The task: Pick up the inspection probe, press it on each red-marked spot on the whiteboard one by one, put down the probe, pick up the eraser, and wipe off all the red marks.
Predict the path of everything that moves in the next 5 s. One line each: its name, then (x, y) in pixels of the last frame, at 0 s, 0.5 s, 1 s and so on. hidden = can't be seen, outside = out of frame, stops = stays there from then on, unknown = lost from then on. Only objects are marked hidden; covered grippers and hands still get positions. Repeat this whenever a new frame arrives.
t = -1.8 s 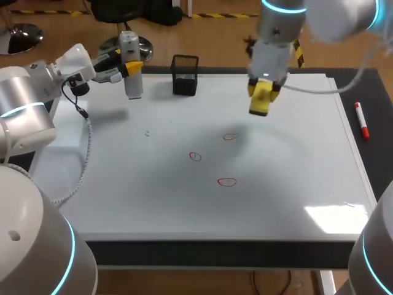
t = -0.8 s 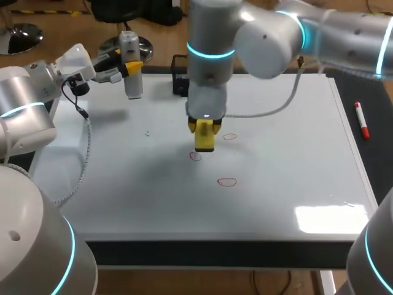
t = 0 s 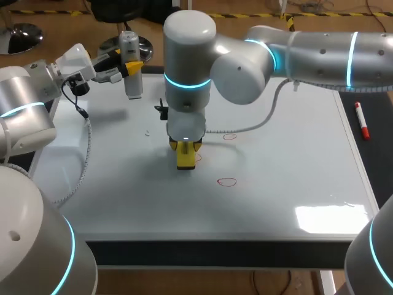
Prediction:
yellow whiteboard eraser: (186, 154) (185, 157) (187, 159) (191, 158) (200, 157) (203, 154) (211, 138) (230, 108) (263, 90) (291, 82) (302, 77)
robot's right gripper: (186, 148) (186, 151) (188, 153) (192, 153) (201, 152) (207, 152) (210, 134) (226, 108) (267, 87) (298, 80) (305, 77)

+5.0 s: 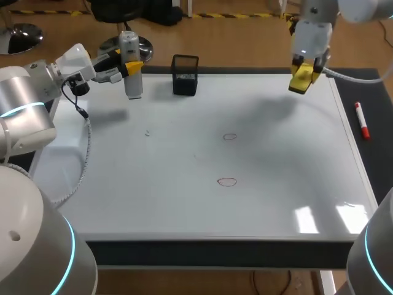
grey inspection probe: (131, 65) (132, 65) (142, 61) (167, 67) (196, 74) (216, 86) (230, 95) (232, 101) (233, 106) (233, 110) (233, 111)
robot's left gripper: (133, 57) (133, 56) (143, 53) (169, 58) (199, 65) (221, 78) (235, 87) (237, 95) (238, 99) (239, 103) (238, 104)

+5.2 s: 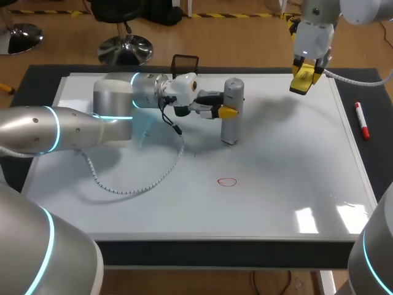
grey inspection probe: (232, 111) (231, 111) (230, 111) (231, 110) (231, 106) (222, 87) (196, 62) (158, 45) (129, 44) (120, 47) (120, 49)
robot's left gripper: (237, 104) (235, 104) (234, 104) (234, 104) (235, 102) (227, 79) (200, 54) (159, 37) (129, 36) (120, 40) (120, 41)

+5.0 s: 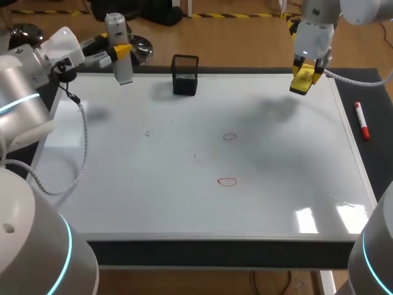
yellow whiteboard eraser: (303, 78) (298, 81) (282, 83) (259, 91) (238, 105) (226, 120) (221, 130) (222, 133) (222, 135) (229, 135) (241, 134)
robot's right gripper: (306, 78) (305, 79) (285, 83) (259, 88) (237, 102) (223, 120) (219, 128) (217, 131) (219, 133) (230, 133) (243, 131)

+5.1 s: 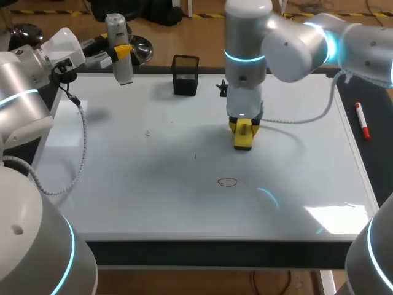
yellow whiteboard eraser: (244, 133) (246, 133) (232, 126) (221, 132) (222, 139) (228, 139) (236, 140) (247, 139) (250, 136) (260, 115) (270, 98)
robot's right gripper: (245, 131) (247, 130) (234, 116) (222, 129) (222, 135) (226, 138) (238, 137) (249, 137) (252, 133) (258, 114) (275, 89)

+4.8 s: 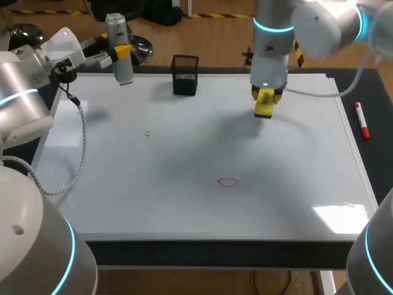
yellow whiteboard eraser: (265, 102) (277, 91) (288, 80) (293, 76) stops
grey inspection probe: (120, 49) (120, 49) (120, 49) (120, 49) (120, 49) (129, 60) (141, 73) (162, 93) (186, 114) (196, 122) (200, 127)
robot's left gripper: (120, 41) (120, 41) (120, 41) (120, 41) (120, 41) (124, 45) (141, 64) (164, 85) (189, 106) (203, 116) (202, 116)
robot's right gripper: (267, 99) (286, 78) (293, 74) (296, 74) stops

